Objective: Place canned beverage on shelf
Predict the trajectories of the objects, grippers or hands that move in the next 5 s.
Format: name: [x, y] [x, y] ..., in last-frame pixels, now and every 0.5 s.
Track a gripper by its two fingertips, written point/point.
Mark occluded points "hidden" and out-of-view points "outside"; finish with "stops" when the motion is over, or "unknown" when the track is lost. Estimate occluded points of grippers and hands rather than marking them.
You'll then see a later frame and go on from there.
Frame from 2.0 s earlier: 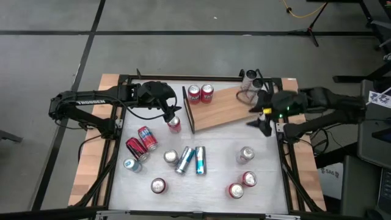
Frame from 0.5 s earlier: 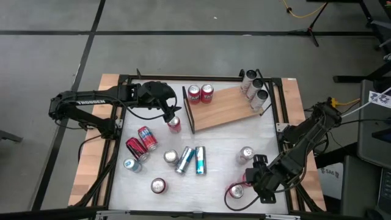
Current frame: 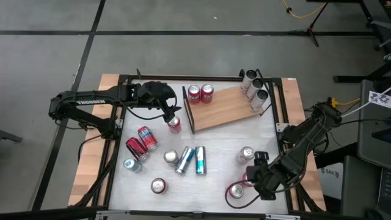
robot's right gripper: [255, 186]/[254, 171] [253, 183]/[252, 169] [252, 185]/[250, 171] [253, 186]/[251, 171] [253, 186]/[251, 172] [251, 186]/[249, 172] [249, 186]/[247, 172] stops

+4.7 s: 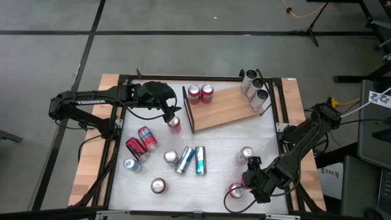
red soda can: [247, 179] [247, 179] [247, 180] [249, 181] [245, 175] [238, 152] [231, 122] [225, 91] [222, 87] [219, 89] [217, 91]
robot's left gripper: [176, 97]/[181, 108] [176, 97]/[181, 108] [176, 97]/[181, 108] [176, 97]/[181, 108] [176, 97]/[181, 108] [183, 103]/[186, 115] [161, 93]/[163, 107] [158, 103]/[160, 115] [162, 107]/[164, 118] stops
robot's right gripper: [250, 191]/[247, 174] [251, 191]/[246, 174] [249, 190]/[245, 176] [249, 191]/[246, 177] [249, 186]/[247, 171] [231, 149]/[235, 135] [227, 104]/[235, 94] [223, 88]/[231, 81] [217, 89]/[224, 82] [215, 91]/[223, 84] [214, 92]/[223, 84]

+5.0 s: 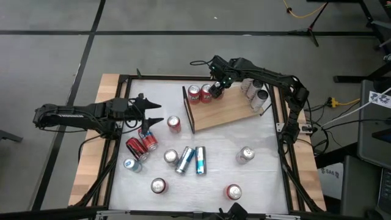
robot's left gripper: [162, 107]/[164, 118] [162, 107]/[164, 118] [162, 107]/[164, 118] [162, 108]/[164, 119] [167, 107]/[170, 118] [176, 104]/[180, 115] [175, 99]/[181, 110] [176, 100]/[183, 114] [175, 110]/[182, 123] [174, 112]/[180, 126] [174, 113]/[180, 126]
robot's right gripper: [214, 92]/[223, 84] [215, 92]/[223, 84] [215, 90]/[223, 82] [215, 80]/[224, 72] [216, 88]/[222, 76] [222, 109]/[226, 93] [228, 120]/[231, 105] [226, 121]/[228, 106] stops

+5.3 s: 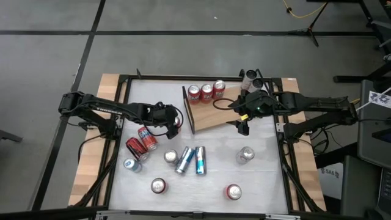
red soda can: [174, 125] [175, 128] [176, 133] [176, 136] [177, 134] [177, 134] [177, 133] [177, 133] [178, 135] [177, 139] [177, 140]
robot's left gripper: [172, 114]/[179, 127] [174, 118]/[178, 127] [179, 126]/[177, 137] [180, 129]/[174, 140] [181, 125]/[175, 137] [180, 124]/[175, 138] [178, 124]/[180, 137] [177, 123]/[181, 136] [177, 124]/[180, 136] [182, 133]/[180, 143] [180, 133]/[175, 143]

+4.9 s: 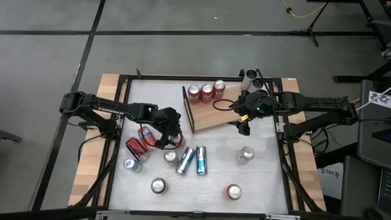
robot's left gripper: [182, 133]/[176, 143] [181, 131]/[176, 142] [182, 130]/[176, 141] [183, 130]/[177, 142] [183, 129]/[178, 141] [185, 130]/[179, 142] [187, 126]/[181, 141] [184, 124]/[185, 140] [180, 124]/[184, 139] [179, 124]/[184, 139] [179, 129]/[183, 143]

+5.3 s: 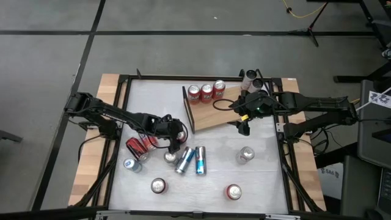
robot's left gripper: [180, 131]/[183, 141] [184, 134]/[183, 145] [186, 130]/[183, 143] [186, 130]/[183, 143] [186, 129]/[184, 142] [185, 129]/[184, 143] [186, 128]/[184, 144] [183, 121]/[182, 138] [173, 117]/[172, 134] [171, 116]/[171, 133] [161, 113]/[162, 129]
robot's right gripper: [227, 122]/[229, 107] [227, 122]/[229, 107] [227, 122]/[229, 107] [226, 121]/[228, 107] [226, 122]/[228, 107] [226, 122]/[228, 107] [226, 122]/[228, 107] [217, 125]/[217, 109] [198, 130]/[197, 114] [187, 135]/[184, 120] [182, 141]/[179, 126]

